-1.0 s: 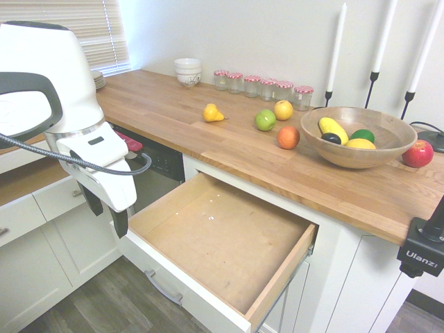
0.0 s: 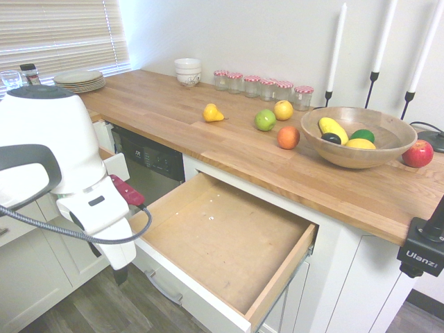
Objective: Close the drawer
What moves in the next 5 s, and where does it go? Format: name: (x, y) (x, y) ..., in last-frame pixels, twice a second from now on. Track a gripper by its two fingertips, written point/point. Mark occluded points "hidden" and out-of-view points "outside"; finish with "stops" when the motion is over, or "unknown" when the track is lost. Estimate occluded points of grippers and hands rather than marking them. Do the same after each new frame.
wide wooden drawer with white front: (214, 250) (214, 250) (214, 250) (214, 250) (214, 250) (214, 250) (214, 250) (214, 250) (219, 247) (226, 242) (233, 236)
gripper: (124, 283)/(104, 258) (135, 323)/(115, 296) outside/(129, 317) (164, 325)/(142, 305) (165, 322)/(143, 302) (166, 324)/(145, 303) (160, 315)/(152, 308) (158, 308)/(158, 307) (164, 294)/(164, 294) (175, 286)/(175, 286) (191, 273)/(191, 273)

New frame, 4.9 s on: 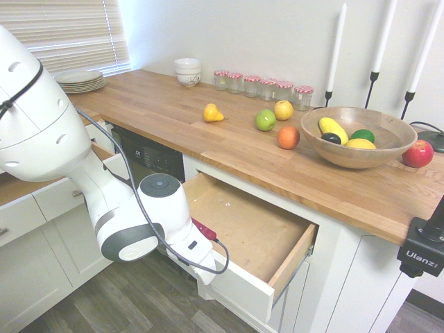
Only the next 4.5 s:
wide wooden drawer with white front: (232, 237) (239, 231) (243, 228) (247, 225) (251, 221) (252, 221) stops
gripper: (188, 275)/(188, 275) (198, 262)/(198, 262) (211, 249)/(211, 249) (223, 239)/(223, 239) (230, 234)/(230, 234) (234, 231)/(234, 231) (234, 231)/(234, 231) (234, 231)/(234, 231) (232, 232)/(232, 232) (219, 245)/(216, 244)

